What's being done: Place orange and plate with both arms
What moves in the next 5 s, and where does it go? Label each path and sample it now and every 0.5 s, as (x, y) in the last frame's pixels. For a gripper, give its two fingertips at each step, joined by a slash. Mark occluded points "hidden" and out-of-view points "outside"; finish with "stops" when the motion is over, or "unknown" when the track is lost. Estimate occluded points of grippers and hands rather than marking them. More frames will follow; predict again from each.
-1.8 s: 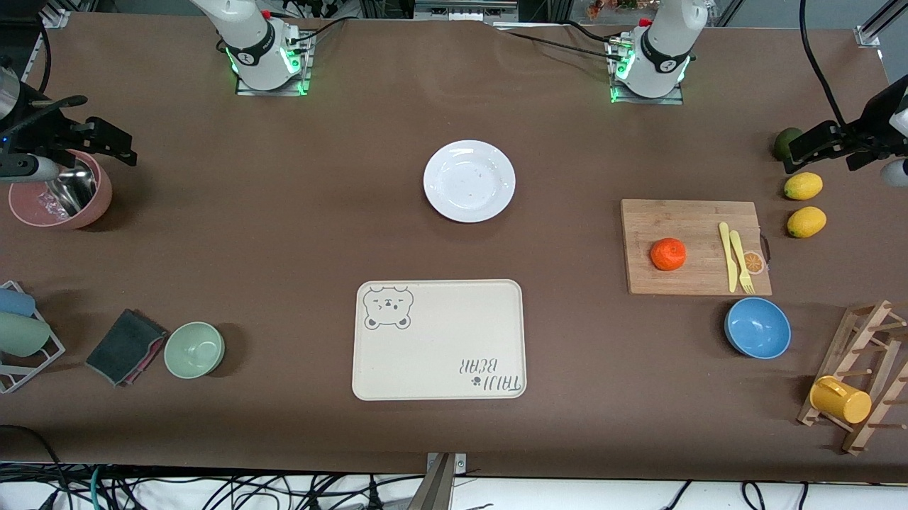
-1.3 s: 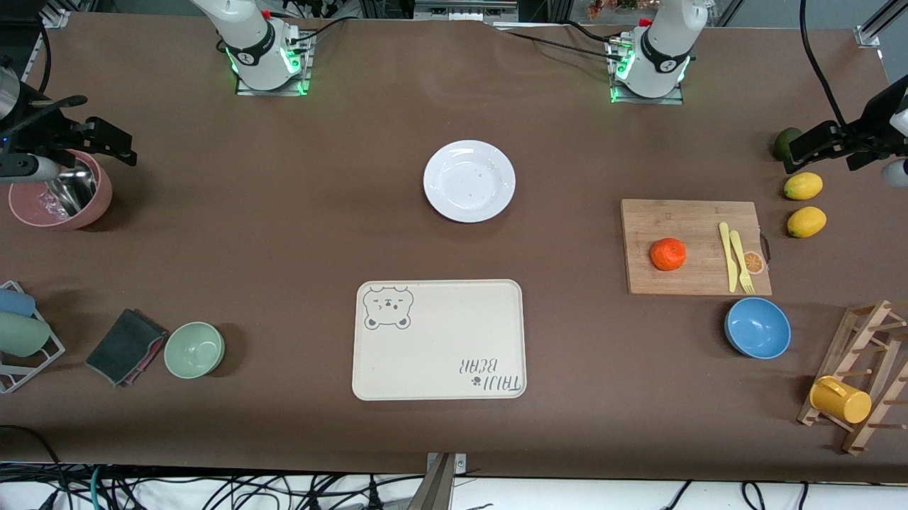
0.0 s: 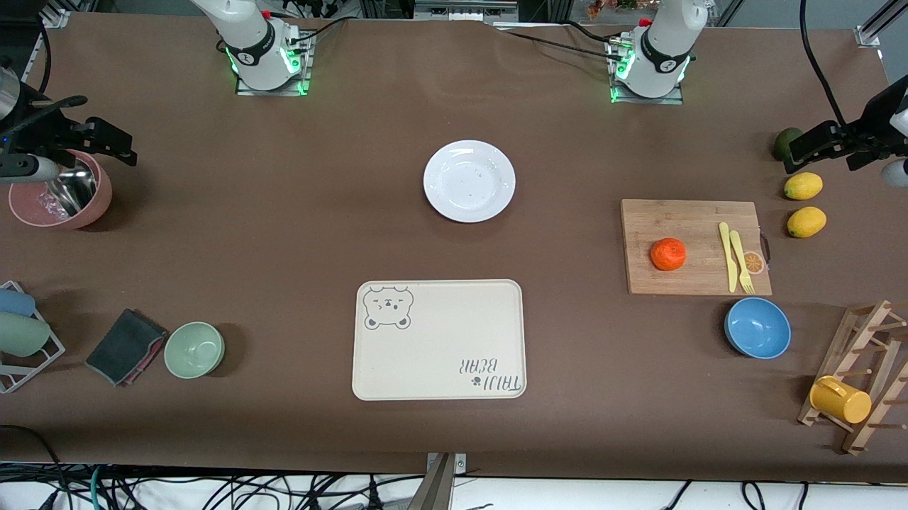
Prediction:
orange: (668, 254) (668, 254) (668, 254) (668, 254) (668, 254) (665, 253) (632, 244) (600, 236) (529, 209) (477, 188) (468, 186)
robot's left gripper: (789, 167)/(847, 164) (788, 168)/(846, 166) (738, 218)/(788, 216) (699, 228)/(743, 226) (670, 251)/(707, 249) (654, 251)/(690, 249) (655, 254)/(682, 252) (605, 238)/(633, 240) (509, 196)/(536, 200) (460, 183)/(486, 184) (453, 184)/(481, 183)

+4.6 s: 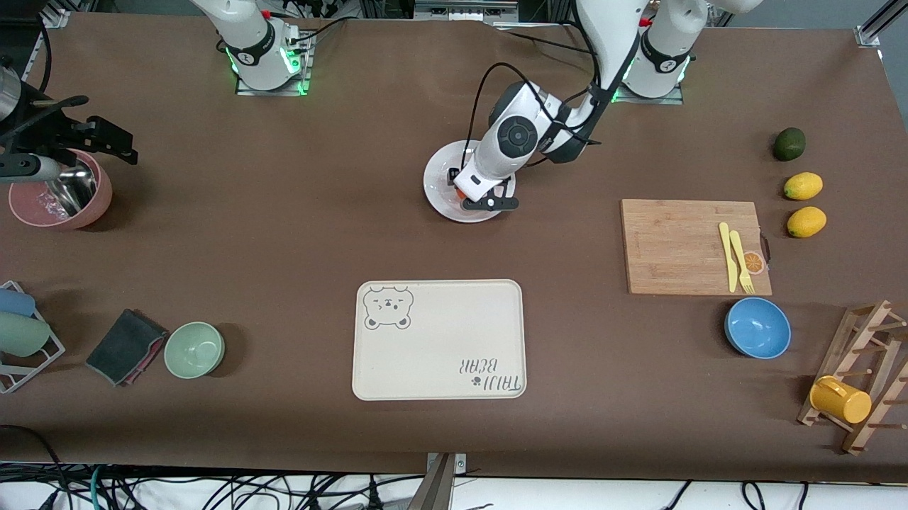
orange: (470, 186) (467, 186) (467, 186) (467, 186) (467, 186) (467, 186) (467, 186) (467, 186) (469, 187) (472, 189) (474, 217)
white plate: (470, 181) (470, 181) (470, 181) (470, 181) (470, 181) (470, 181) (470, 181) (470, 181) (472, 181) (475, 181) (475, 209)
robot's left gripper: (457, 184)/(483, 184) (452, 184)/(483, 182) (508, 206)/(544, 198) (660, 219)/(703, 213) (743, 175)/(794, 171) (760, 159)/(814, 154) (765, 162)/(820, 156) (768, 165)/(823, 159) (772, 167)/(828, 161) (774, 167)/(830, 161) (785, 168)/(840, 160)
robot's right gripper: (77, 161)/(132, 159) (77, 160)/(132, 158) (77, 160)/(132, 158) (135, 145)/(186, 138) (247, 184)/(283, 172) (325, 208)/(351, 203) (398, 203)/(421, 195) (418, 201)/(434, 188) (435, 195)/(446, 186) (443, 189)/(444, 188) (444, 211)/(444, 211)

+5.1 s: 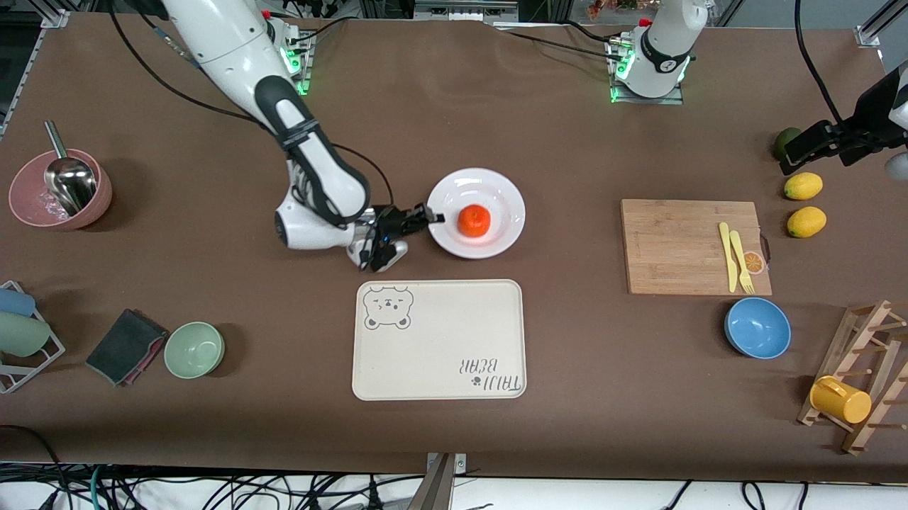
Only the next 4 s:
orange: (474, 221) (459, 290) (444, 324) (440, 333) stops
white plate: (475, 213) (463, 282) (449, 316) (444, 323) stops
robot's right gripper: (442, 219)/(442, 218) (426, 282)/(427, 282) (415, 317)/(416, 316) (407, 318)/(413, 316) (368, 321)/(398, 310) (289, 298)/(328, 282) (121, 215)/(176, 208) (28, 159)/(85, 156) (44, 176)/(102, 170)

